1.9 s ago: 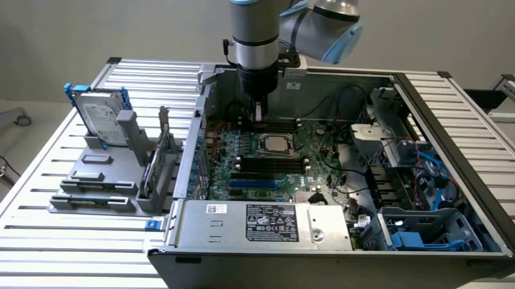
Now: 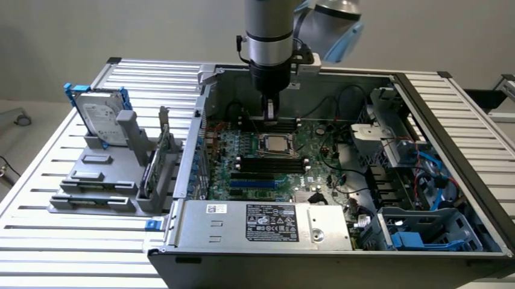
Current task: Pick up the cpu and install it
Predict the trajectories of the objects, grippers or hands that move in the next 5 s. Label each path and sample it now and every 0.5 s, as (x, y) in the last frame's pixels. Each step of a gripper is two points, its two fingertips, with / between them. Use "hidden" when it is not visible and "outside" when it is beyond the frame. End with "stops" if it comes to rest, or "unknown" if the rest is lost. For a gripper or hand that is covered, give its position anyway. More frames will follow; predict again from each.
metal socket locking lever: (307, 142) (307, 142) (307, 142) (307, 142) (307, 142) (307, 142) (307, 142) (306, 141) (303, 140) (300, 138) (297, 137)
gripper: (271, 129)/(271, 129) (279, 126)/(279, 126) (290, 125)/(290, 125) (301, 125)/(301, 125) (312, 125)/(312, 125) (321, 125)/(321, 125) (322, 126)/(322, 126) (322, 130)/(322, 129) (321, 132)/(321, 131) (317, 131)/(317, 131) (314, 131)/(314, 131)

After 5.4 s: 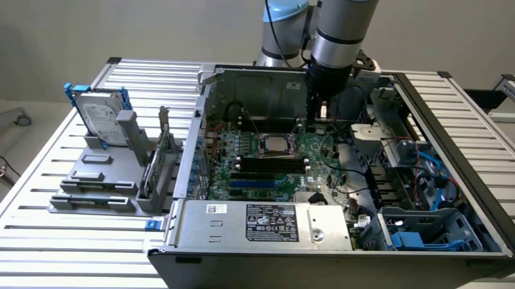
metal socket locking lever: (295, 136) (288, 141) (280, 147) stops
gripper: (310, 131)/(310, 130) (304, 130)/(304, 130) (297, 130)/(297, 130) (291, 130)/(291, 130) (285, 129)/(285, 129) (280, 129)/(280, 129) (275, 130)/(275, 130) (272, 130)/(272, 130) (269, 131)/(269, 131) (267, 132)/(267, 132) (266, 134)/(266, 134)

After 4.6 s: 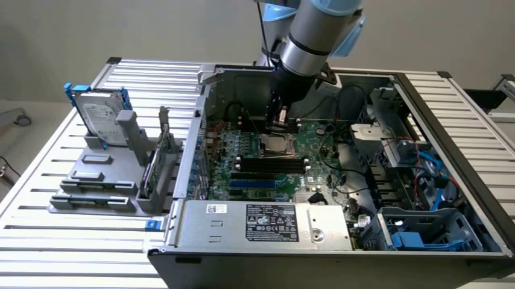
gripper: (267, 133)/(267, 132) (265, 135)/(265, 135) (264, 137)/(264, 136) (263, 138)/(263, 138) (263, 140)/(263, 140) (263, 142)/(263, 141) (262, 142)/(262, 142) (262, 142)/(262, 142) (262, 140)/(262, 140) (257, 138)/(257, 138) (251, 136)/(251, 136)

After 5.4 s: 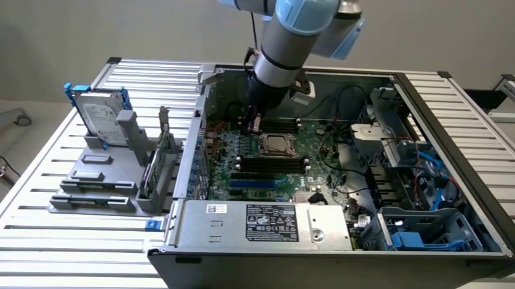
gripper: (246, 134)/(246, 134) (241, 130)/(241, 130) (238, 126)/(238, 126) (236, 125)/(236, 125) (236, 125)/(236, 124) (235, 125)/(235, 124) (236, 124)/(236, 124) (237, 123)/(237, 123) (238, 122)/(238, 122) stops

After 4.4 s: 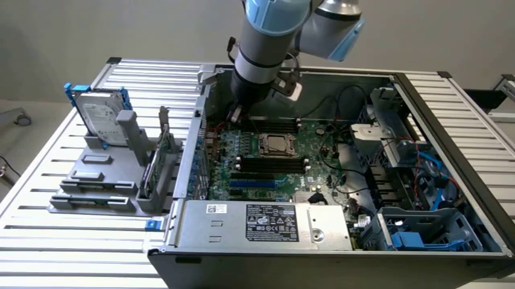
gripper: (240, 122)/(240, 122) (241, 121)/(241, 121) (240, 120)/(241, 120) (238, 119)/(238, 119) (240, 118)/(240, 118) (242, 118)/(242, 118) (243, 117)/(243, 117) (245, 117)/(245, 116) (248, 117)/(248, 117) (250, 118)/(250, 117) (252, 117)/(253, 117)

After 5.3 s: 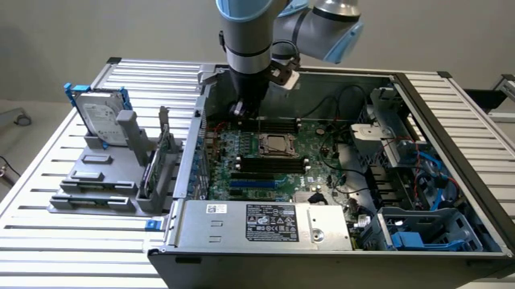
metal socket locking lever: (260, 120) (266, 122) (270, 124) (270, 124) (270, 124) (270, 125) (271, 125) stops
gripper: (254, 117)/(254, 116) (257, 117)/(257, 117) (259, 117)/(259, 117) (260, 119)/(260, 119) (261, 122)/(261, 122) (262, 125)/(262, 125) (263, 126)/(263, 126) stops

